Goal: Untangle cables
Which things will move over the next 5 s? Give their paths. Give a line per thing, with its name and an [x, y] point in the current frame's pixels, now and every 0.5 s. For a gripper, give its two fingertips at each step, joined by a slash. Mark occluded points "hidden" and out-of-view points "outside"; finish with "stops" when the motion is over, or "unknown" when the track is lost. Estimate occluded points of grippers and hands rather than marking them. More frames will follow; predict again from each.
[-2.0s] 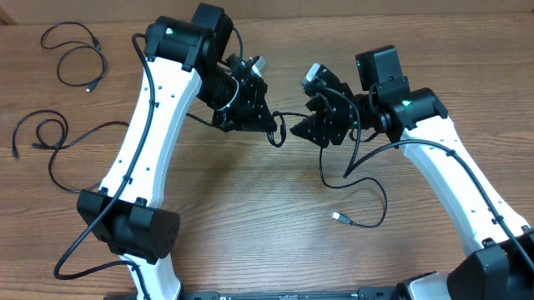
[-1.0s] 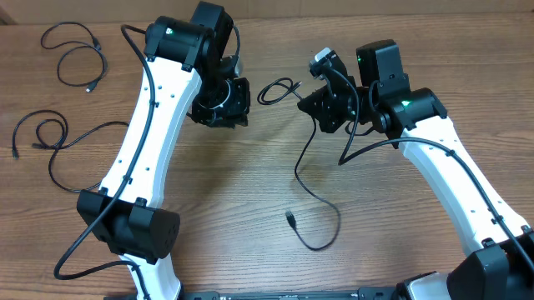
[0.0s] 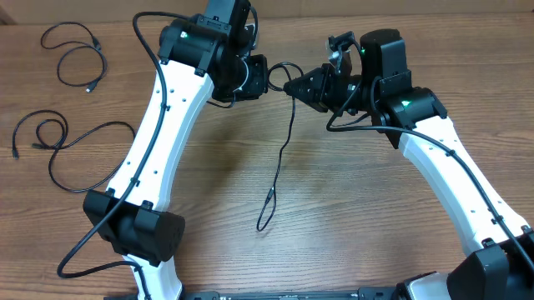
black USB cable: [282, 145] [279, 145] [275, 146] [273, 144] [288, 139] [302, 133] [295, 121] [287, 109] [276, 110] [263, 117] [252, 133]
robot's left gripper: [260, 91]/[260, 91] [278, 76]/[279, 76] [272, 59]/[273, 59] [261, 48]/[261, 48] [202, 61]/[202, 61] [204, 64]/[204, 64] [270, 79]/[270, 79] [287, 72]/[287, 72] [264, 36]/[264, 36] [253, 16]/[253, 15] [200, 28]/[200, 28]
robot's right gripper: [287, 89]/[287, 89] [281, 84]/[281, 84] [279, 84]/[279, 84] [276, 88]/[276, 88] [308, 91]/[308, 91] [319, 83]/[319, 83] [313, 54]/[313, 54] [294, 49]/[294, 49] [275, 54]/[275, 54] [270, 69]/[270, 69] [271, 78]/[271, 78]

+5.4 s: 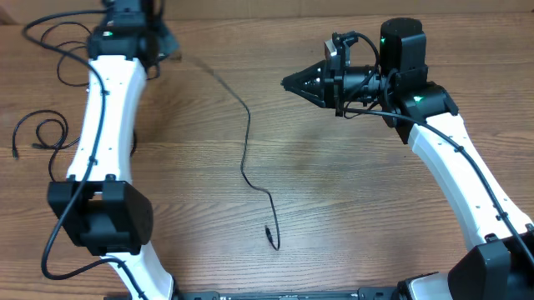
black USB cable: [245, 146] [243, 145] [242, 145] [242, 145] [242, 145] [241, 143] [249, 142] [268, 151] [281, 165] [277, 176] [275, 183]
robot's left gripper: [153, 48]/[153, 48] [130, 65]/[131, 65] [132, 88]/[147, 80] [143, 98]/[170, 94] [152, 99]/[177, 98] [156, 96]/[172, 96] [175, 105]/[175, 105] [224, 91]/[224, 91] [237, 107]/[237, 107] [246, 117]/[246, 117] [238, 122]/[238, 122]
robot's right gripper: [286, 85]/[286, 85] [299, 91]/[300, 92] [320, 105]/[333, 113] [314, 109]/[329, 118] [313, 108]/[330, 117] [313, 108]/[329, 117] [315, 105]/[329, 113] [287, 94]/[304, 101] [278, 98]/[290, 104] [270, 102]/[279, 106] [273, 99]/[283, 104]

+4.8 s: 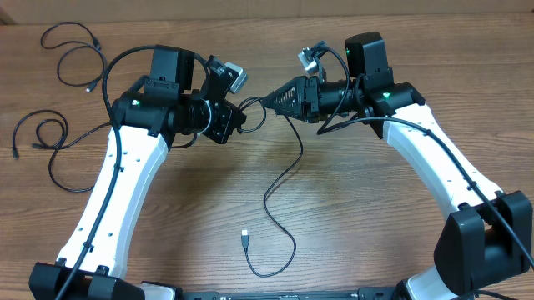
black USB cable: [274, 180] [276, 187] [278, 193] [277, 202] [264, 211] [262, 210] [262, 209] [262, 208] [262, 205] [269, 190] [285, 164]
robot's left gripper: [243, 119]/[243, 119] [242, 127]/[242, 127] [246, 145]/[246, 145] [256, 150]/[256, 150] [241, 150]/[244, 150] [210, 148]/[215, 148] [203, 165]/[203, 165] [199, 159]/[211, 158] [208, 161]/[208, 161] [231, 123]/[232, 123] [259, 109]/[260, 109]
robot's right gripper: [267, 104]/[276, 108] [275, 103]/[289, 101] [281, 134]/[288, 110] [276, 134]/[278, 119] [274, 115]/[274, 115] [276, 113]/[286, 106] [277, 113]/[291, 107] [278, 112]/[293, 106] [278, 112]/[293, 106] [276, 119]/[290, 114] [274, 116]/[290, 113]

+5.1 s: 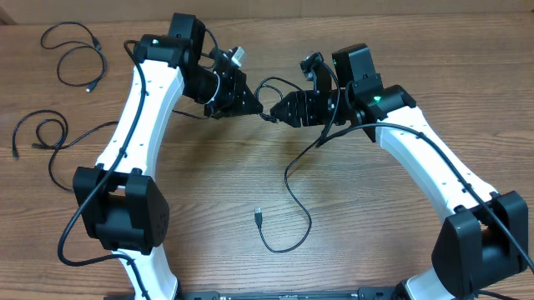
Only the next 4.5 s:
black USB cable: [289, 158] [286, 165] [287, 163] [290, 168] [293, 173] [295, 175] [295, 172] [293, 174] [292, 176] [290, 178]
robot's left gripper: [262, 109]/[262, 109] [269, 110]/[269, 110] [269, 99]/[269, 99] [244, 118]/[244, 118] [271, 115]/[271, 115] [287, 120]/[287, 120] [273, 92]/[273, 92] [263, 92]/[263, 92] [264, 97]/[264, 97] [265, 91]/[265, 91]
robot's right gripper: [274, 112]/[291, 111] [288, 112]/[305, 113] [292, 112]/[310, 115] [281, 107]/[314, 112] [274, 92]/[304, 96] [281, 94]/[306, 98] [303, 110]/[303, 110] [267, 106]/[280, 108] [269, 104]/[292, 104] [282, 117]/[312, 107]

